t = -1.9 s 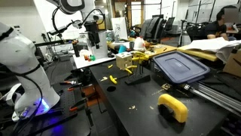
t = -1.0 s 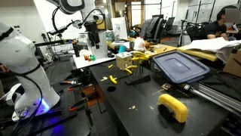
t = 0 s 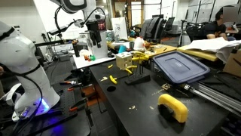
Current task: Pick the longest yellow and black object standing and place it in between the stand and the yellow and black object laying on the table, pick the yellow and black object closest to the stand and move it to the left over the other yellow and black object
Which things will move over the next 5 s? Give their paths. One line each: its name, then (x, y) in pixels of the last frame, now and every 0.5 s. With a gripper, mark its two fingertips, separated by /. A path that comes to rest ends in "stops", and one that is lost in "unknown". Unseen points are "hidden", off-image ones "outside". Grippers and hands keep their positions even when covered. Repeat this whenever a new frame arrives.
gripper: (100, 47)/(95, 45) (103, 48)/(99, 45) (108, 51)/(106, 48) (111, 53)/(111, 50) (112, 59)/(114, 55) (115, 60)/(120, 56) (114, 60)/(120, 56) (114, 60)/(120, 57) (125, 65)/(131, 60) (131, 70)/(138, 65) (124, 72)/(130, 66)

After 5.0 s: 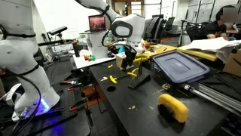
gripper: (124, 72)/(130, 66) (119, 70)/(123, 65) (124, 71)/(129, 65) (125, 67)/(128, 61) (126, 62)/(127, 56) (134, 60)/(132, 55) (145, 62)/(139, 58) (146, 58)/(139, 53) (146, 60)/(139, 54) (144, 61)/(138, 56) (141, 61)/(140, 60)

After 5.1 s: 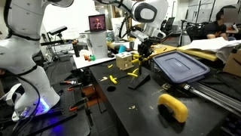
long yellow and black T-handle hex key: (143, 63) (142, 60) (137, 58) (127, 57) (117, 57) (114, 61) (116, 61) (123, 63) (130, 64) (133, 68) (133, 75)
gripper: (141, 61)/(140, 60) (141, 58)/(140, 57) (138, 51)/(137, 50) (128, 46)/(127, 45) (114, 51)/(114, 51) (108, 53)/(108, 52) (112, 57)/(112, 56) (117, 60)/(118, 59) (126, 61)/(126, 60) (132, 62)/(133, 61) (131, 70)/(131, 68)

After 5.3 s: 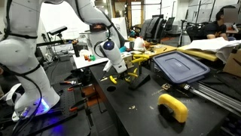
gripper: (125, 80)/(127, 75) (117, 87)/(120, 78) (121, 86)/(121, 78) (122, 84)/(119, 78) (123, 78)/(117, 74) (126, 74)/(120, 70) (129, 78)/(124, 74) (129, 80)/(126, 78) (128, 79)/(128, 79) (126, 79)/(126, 79) (127, 80)/(123, 79)

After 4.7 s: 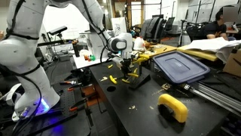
gripper: (127, 79)/(125, 79) (127, 80)/(121, 78) (126, 79)/(118, 76) (127, 78)/(119, 75) (128, 79)/(120, 76) (127, 80)/(121, 77) (124, 79)/(123, 79) (127, 78)/(127, 78) (130, 71)/(130, 71) (121, 72)/(121, 72) (112, 74)/(112, 74)

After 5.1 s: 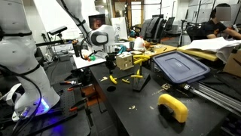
gripper: (111, 74)/(111, 74) (112, 70)/(112, 70) (115, 70)/(114, 69) (116, 71)/(113, 69) (122, 71)/(115, 68) (130, 73)/(124, 71) (133, 73)/(126, 70) (134, 73)/(127, 71) (140, 74)/(132, 73) (141, 75)/(134, 74) (135, 76)/(128, 75)

